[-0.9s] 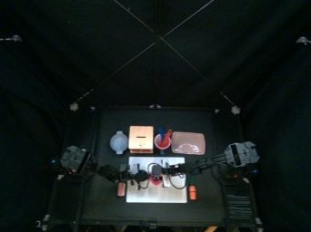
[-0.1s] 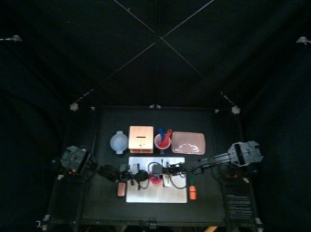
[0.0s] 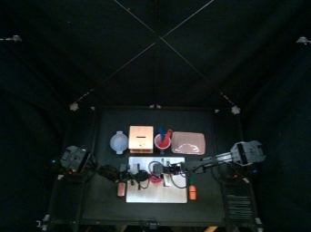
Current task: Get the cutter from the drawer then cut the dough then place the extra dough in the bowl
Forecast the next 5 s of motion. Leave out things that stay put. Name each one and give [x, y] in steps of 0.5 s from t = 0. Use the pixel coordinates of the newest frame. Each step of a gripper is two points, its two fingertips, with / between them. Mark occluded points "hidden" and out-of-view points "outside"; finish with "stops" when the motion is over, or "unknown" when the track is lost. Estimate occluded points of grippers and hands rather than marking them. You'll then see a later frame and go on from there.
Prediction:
red dough cutter: [157, 175] hidden [174, 174] stops
left gripper: [150, 177]/[150, 175] [150, 177]/[150, 175] [149, 177]/[149, 174] [149, 177]/[149, 174] [149, 177]/[149, 174] [149, 177]/[149, 174] [151, 176]/[150, 171] [153, 175]/[152, 168] [154, 175]/[153, 167] [155, 176]/[154, 168] [154, 175]/[154, 169]
right gripper: [156, 177]/[155, 171] [166, 174]/[166, 169] [173, 176]/[173, 170] [173, 176]/[173, 170] [172, 176]/[172, 170] [170, 177]/[170, 168] stops

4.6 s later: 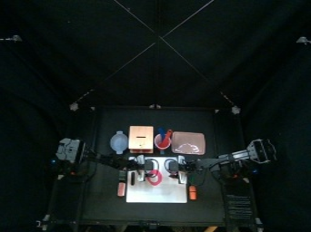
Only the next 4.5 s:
pink dough: [155, 177] [155, 177] [155, 177] [150, 170] [144, 160] [134, 148] [123, 140] [119, 141] stops
left gripper: [155, 176]/[154, 169] [154, 175]/[154, 170] [154, 174]/[154, 171] [149, 167]/[149, 164] [143, 157]/[143, 155] [134, 146]/[134, 144] [122, 138]/[121, 136] [119, 139]/[118, 137] [120, 141]/[119, 137] [121, 142]/[120, 136]
right gripper: [169, 176]/[168, 168] [169, 176]/[168, 168] [169, 176]/[168, 168] [169, 176]/[168, 168] [169, 176]/[168, 168] [169, 176]/[168, 168] [164, 171]/[164, 163] [158, 167]/[158, 160] stops

